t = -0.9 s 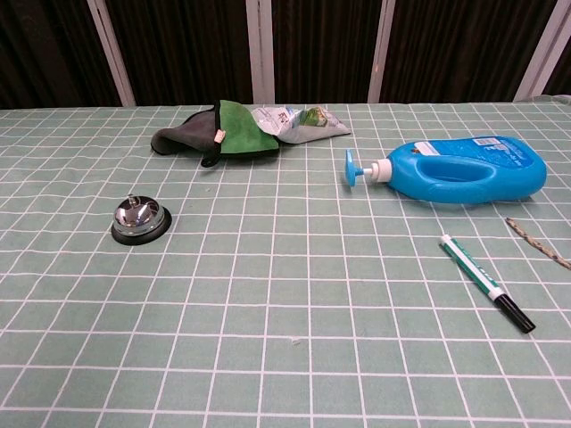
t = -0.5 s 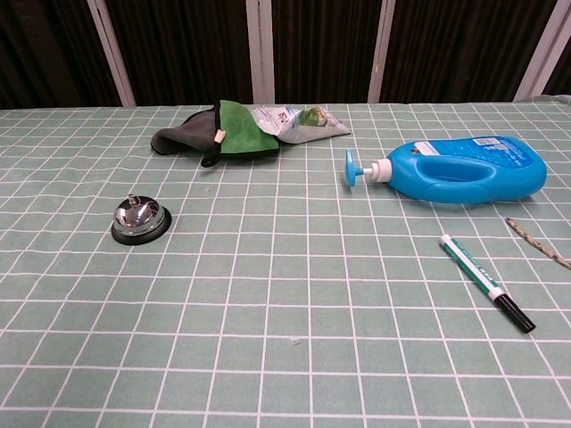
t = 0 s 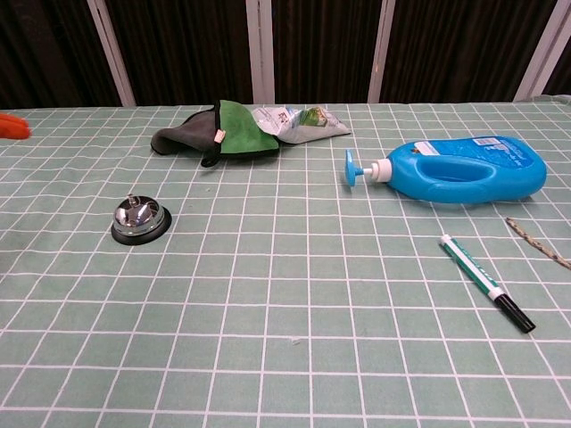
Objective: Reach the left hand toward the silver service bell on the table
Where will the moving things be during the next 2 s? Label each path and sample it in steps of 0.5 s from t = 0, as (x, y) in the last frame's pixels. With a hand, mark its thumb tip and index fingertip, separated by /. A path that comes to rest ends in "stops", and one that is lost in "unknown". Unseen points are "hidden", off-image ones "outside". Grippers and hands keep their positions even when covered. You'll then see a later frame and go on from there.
left robot hand: (0, 203)/(29, 134) (96, 217)/(148, 158) (94, 238)/(145, 179) (90, 243)/(140, 185) (88, 229)/(135, 175)

